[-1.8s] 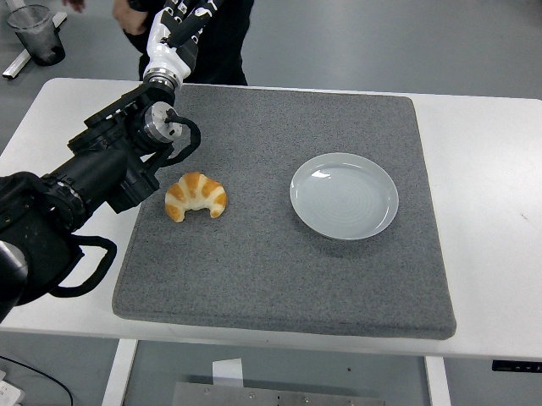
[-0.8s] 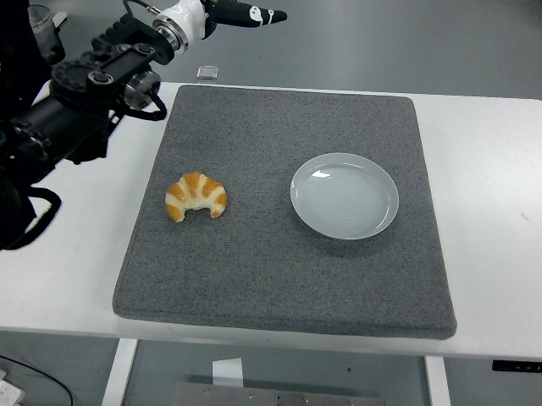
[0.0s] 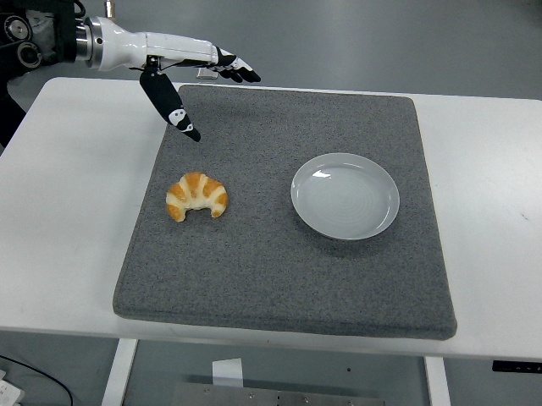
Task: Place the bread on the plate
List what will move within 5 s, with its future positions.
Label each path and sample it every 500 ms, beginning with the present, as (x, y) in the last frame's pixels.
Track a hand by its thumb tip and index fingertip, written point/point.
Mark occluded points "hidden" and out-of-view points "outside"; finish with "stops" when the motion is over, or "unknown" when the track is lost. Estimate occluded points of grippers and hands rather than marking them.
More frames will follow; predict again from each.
croissant: (196, 195) (196, 195) (196, 195) (196, 195) (196, 195) (196, 195) (195, 196) (191, 187) (194, 175) (219, 115) (257, 77)
black and white robot hand: (198, 140)/(259, 80) (190, 173)/(251, 126) (182, 200)/(243, 163) (177, 205)/(236, 169) (181, 213)/(239, 179) (190, 216)/(248, 183) (191, 217)/(235, 196) (195, 203)/(217, 198) (200, 188)/(218, 189) (225, 131)/(245, 131) (263, 94)/(286, 96)

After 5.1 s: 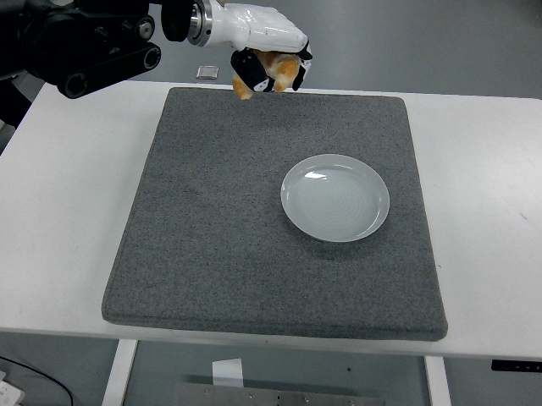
croissant: (265, 71) (334, 105) (336, 126) (327, 153) (322, 174) (314, 186) (309, 194) (315, 188) (328, 189) (325, 186) (324, 184)
black and white robot hand: (272, 88)/(295, 90) (339, 122)/(360, 125) (342, 141)/(361, 144) (332, 167)/(351, 170) (328, 188)/(346, 191) (320, 199)/(338, 203) (315, 206)/(332, 210) (317, 202)/(341, 201) (323, 197)/(372, 173) (358, 157)/(411, 104) (361, 78)/(379, 37)

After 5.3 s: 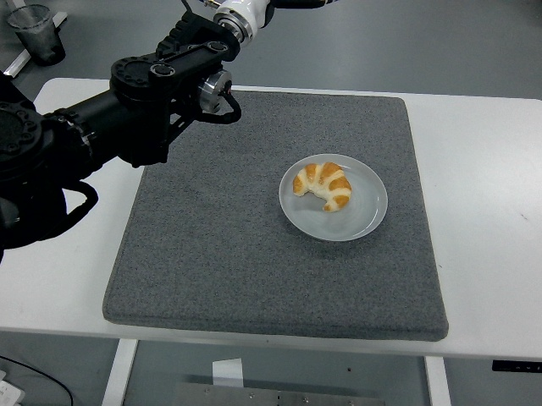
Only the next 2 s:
black and white robot hand: (337, 0)/(305, 0) (249, 5)/(212, 0) (198, 6)/(166, 2) (168, 6)/(137, 10) (164, 4)/(132, 6)

